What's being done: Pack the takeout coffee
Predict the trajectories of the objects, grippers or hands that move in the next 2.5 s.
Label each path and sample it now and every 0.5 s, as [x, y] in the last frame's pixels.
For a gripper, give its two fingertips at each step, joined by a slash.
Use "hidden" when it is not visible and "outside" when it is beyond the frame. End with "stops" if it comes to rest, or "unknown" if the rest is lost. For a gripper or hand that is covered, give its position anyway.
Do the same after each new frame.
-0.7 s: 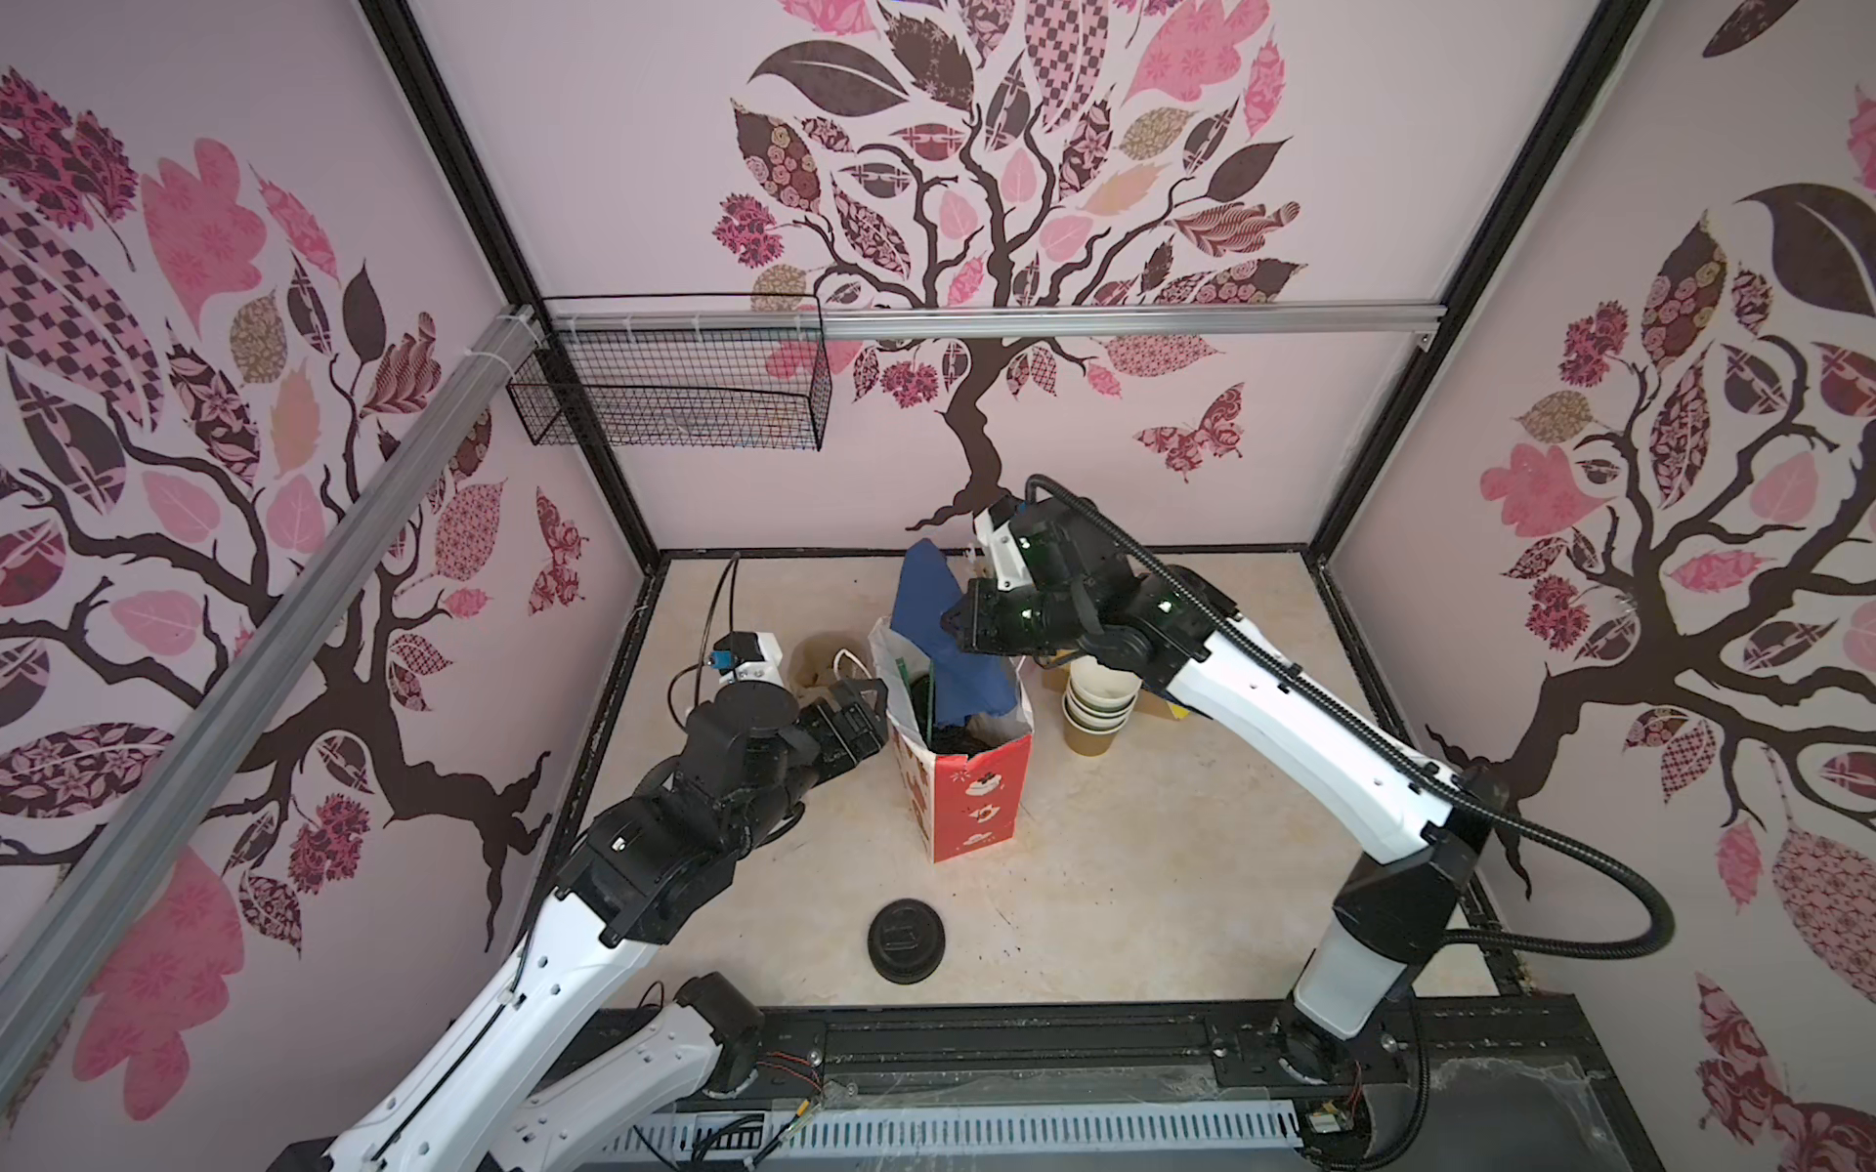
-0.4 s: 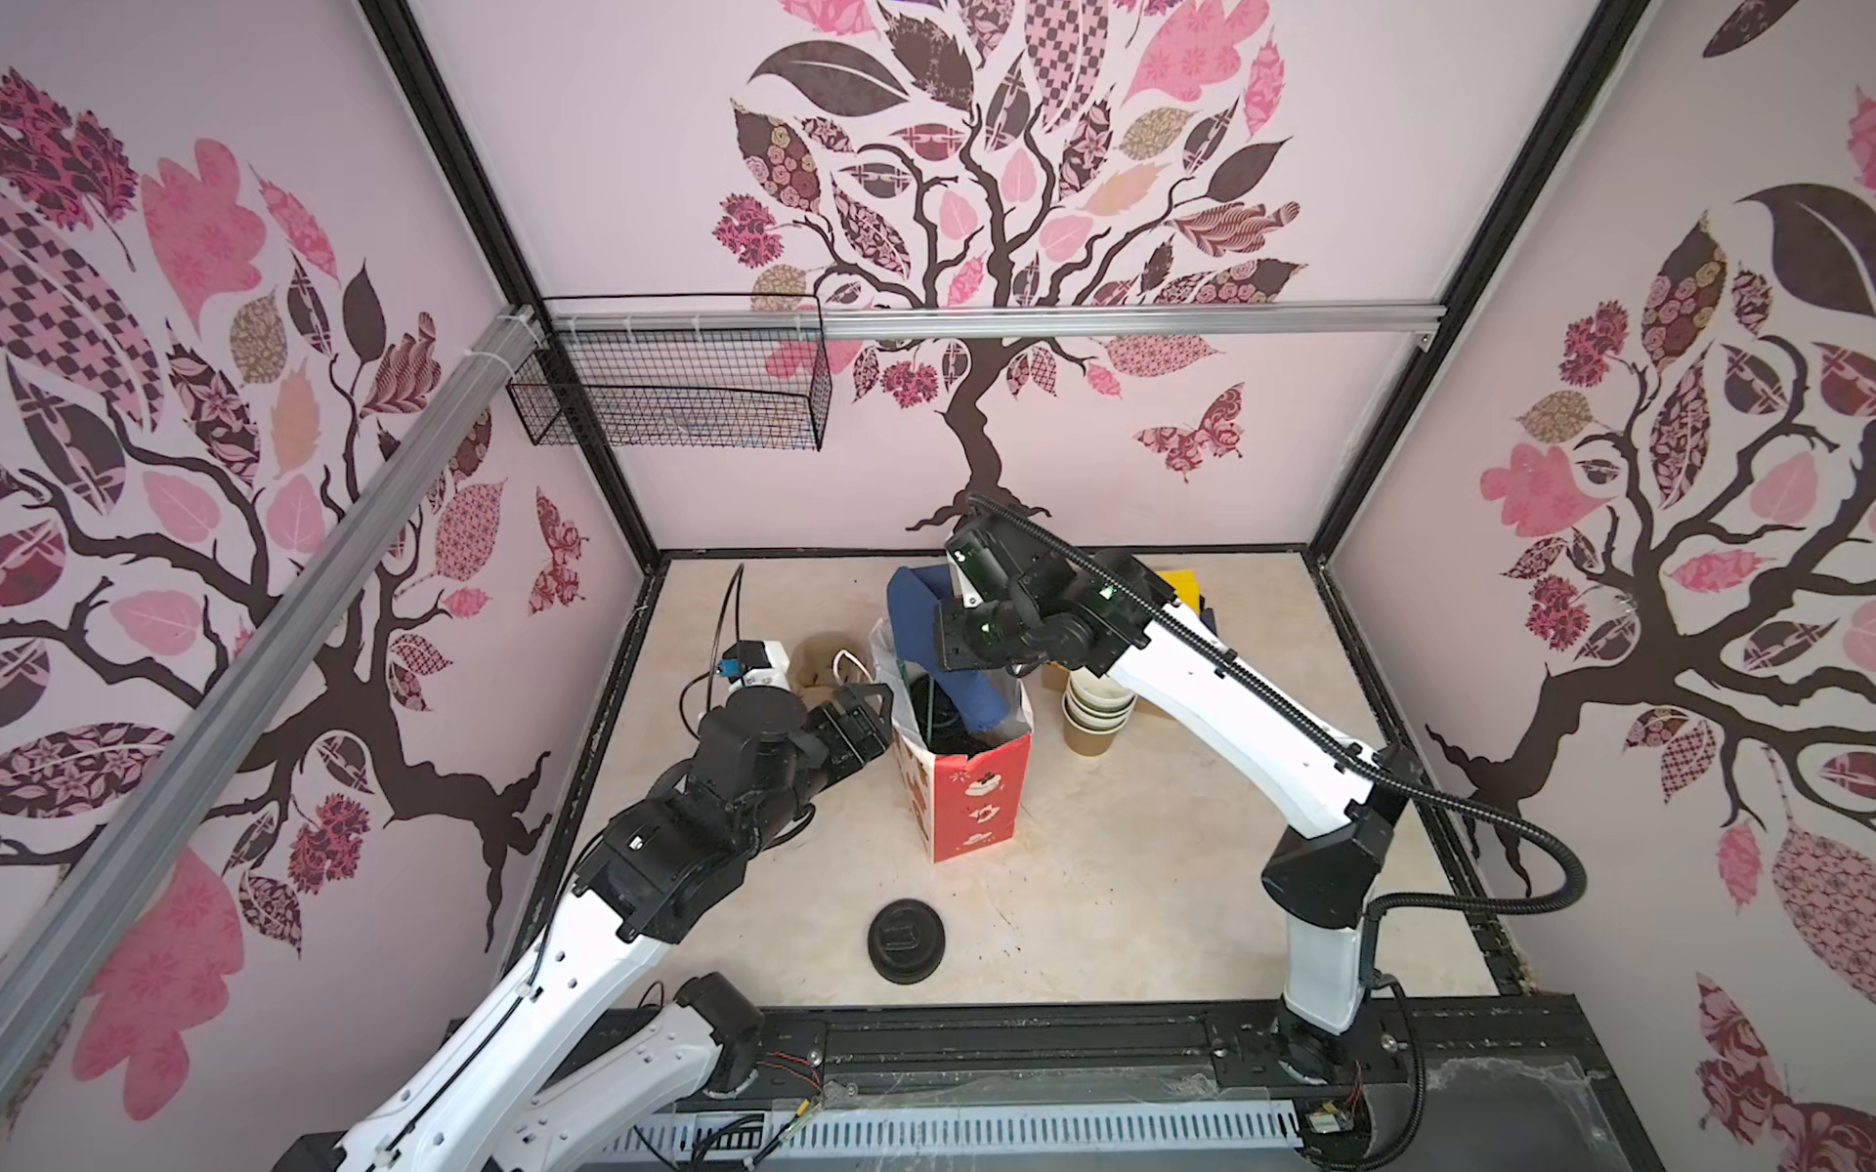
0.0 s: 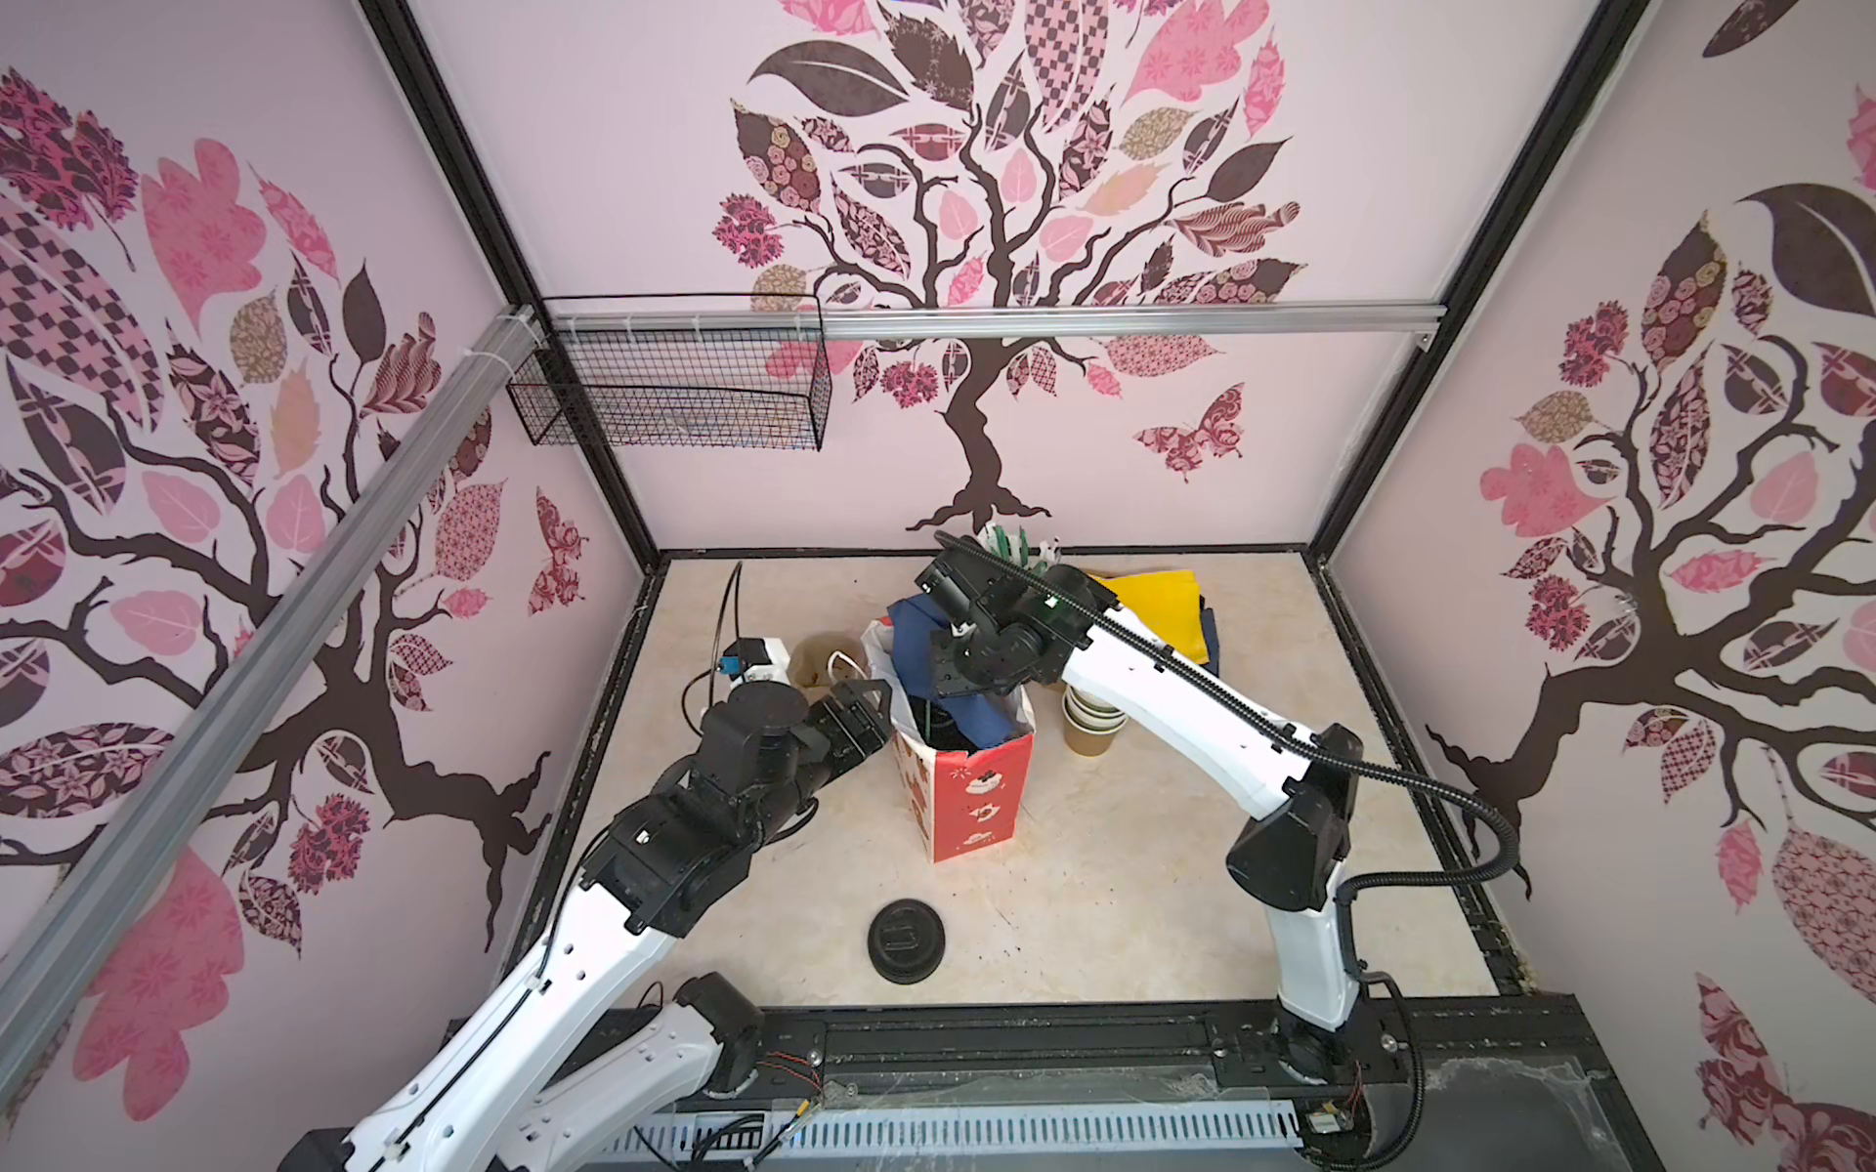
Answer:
robot's left gripper: [841, 719]/[889, 688] [853, 717]/[898, 685] [857, 709]/[900, 679] [776, 683]/[834, 647] [621, 742]/[673, 682] [627, 784]/[696, 736]
robot's right gripper: [951, 673]/[952, 673] [958, 685]/[959, 685] [944, 697]/[968, 693] [917, 641]/[978, 631] [1237, 568]/[1319, 592] [1235, 722]/[1309, 741]

